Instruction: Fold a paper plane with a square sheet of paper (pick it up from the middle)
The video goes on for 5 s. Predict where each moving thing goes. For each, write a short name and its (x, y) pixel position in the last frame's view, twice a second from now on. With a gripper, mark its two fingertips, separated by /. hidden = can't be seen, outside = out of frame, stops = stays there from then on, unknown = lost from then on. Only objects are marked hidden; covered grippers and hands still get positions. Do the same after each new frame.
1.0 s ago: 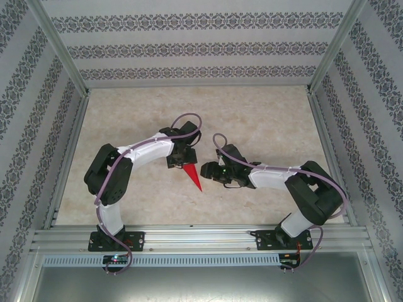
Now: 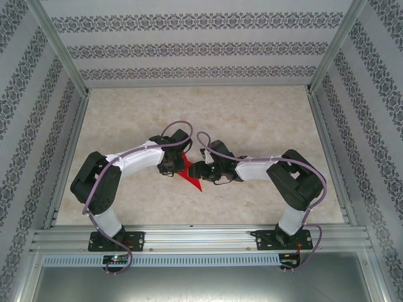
red paper plane: (186, 168) (186, 168) (185, 168) (187, 166) (197, 163) (203, 160) (202, 158) stops
robot's left gripper: (171, 171)/(177, 170) (171, 171)/(176, 170) (170, 171)/(175, 170) (167, 171)/(173, 170) (156, 165)/(163, 163) (153, 164)/(161, 162) (152, 164)/(160, 161) (142, 160)/(155, 155) (105, 153)/(128, 144) (104, 151)/(127, 146) (112, 145)/(134, 143)
robot's right gripper: (189, 174)/(197, 176) (188, 176)/(195, 177) (188, 177)/(193, 177) (191, 176)/(192, 176) (207, 162)/(207, 162) (206, 168)/(210, 168) (202, 166)/(208, 166) (201, 146)/(213, 146) (265, 141)/(289, 146) (258, 140)/(279, 139) (261, 142)/(282, 143)

